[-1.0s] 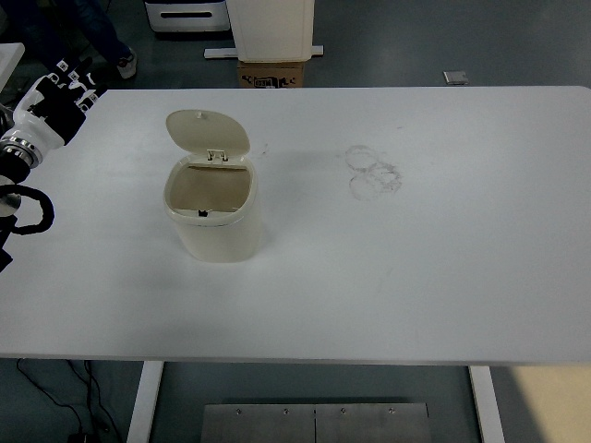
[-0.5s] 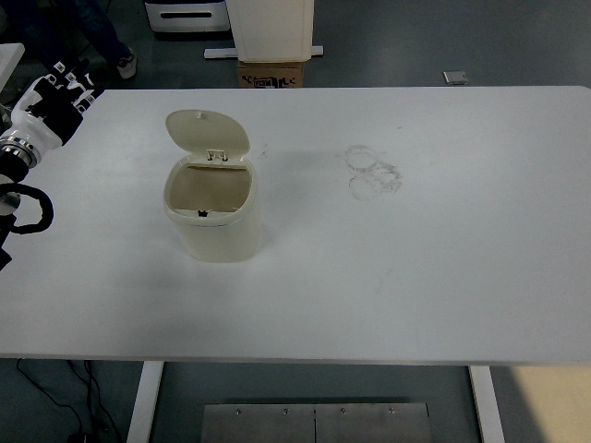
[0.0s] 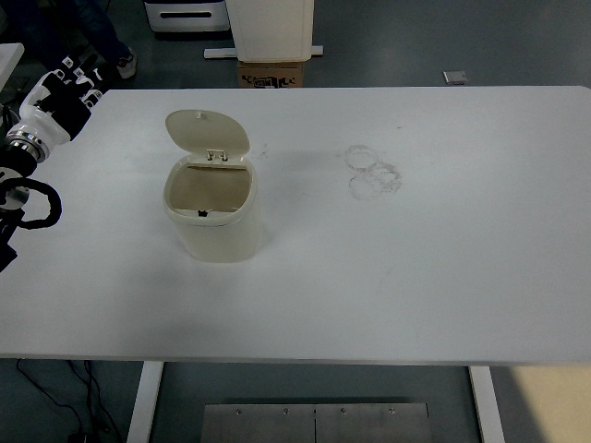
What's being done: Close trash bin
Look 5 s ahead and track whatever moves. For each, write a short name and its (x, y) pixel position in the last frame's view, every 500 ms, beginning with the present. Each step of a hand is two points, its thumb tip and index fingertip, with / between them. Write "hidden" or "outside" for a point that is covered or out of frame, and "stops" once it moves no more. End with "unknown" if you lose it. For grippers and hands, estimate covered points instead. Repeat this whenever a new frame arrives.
cream trash bin lid: (208, 134) (208, 134) (208, 134) (208, 134) (208, 134) (208, 134) (208, 134) (208, 134) (208, 137) (208, 149) (210, 176)
black and white robot hand: (106, 72)/(82, 47) (118, 67)/(93, 43) (137, 62)/(112, 39) (162, 68)/(147, 33) (176, 93)/(179, 32) (140, 135)/(175, 60) (137, 151)/(178, 80) (171, 155)/(214, 83) (186, 170)/(233, 100) (193, 195)/(241, 128) (195, 224)/(243, 161)

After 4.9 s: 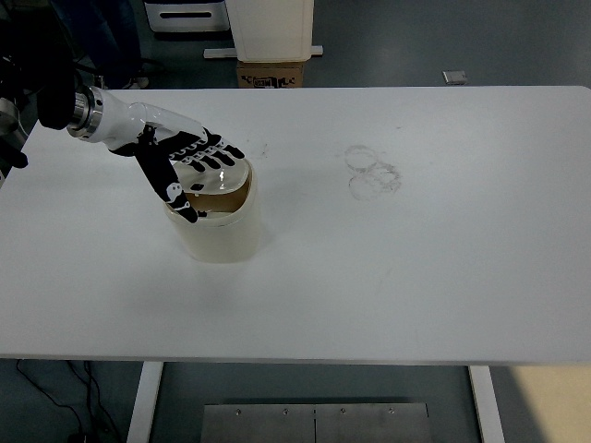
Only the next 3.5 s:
cream trash bin lid: (210, 173) (211, 184) stops
black and white robot hand: (196, 221)/(244, 157) (192, 235)/(239, 172) (185, 214)/(234, 148) (162, 123)/(187, 58) (143, 57)/(145, 8) (90, 52)/(57, 8) (81, 82)/(47, 64) (106, 97)/(75, 86)

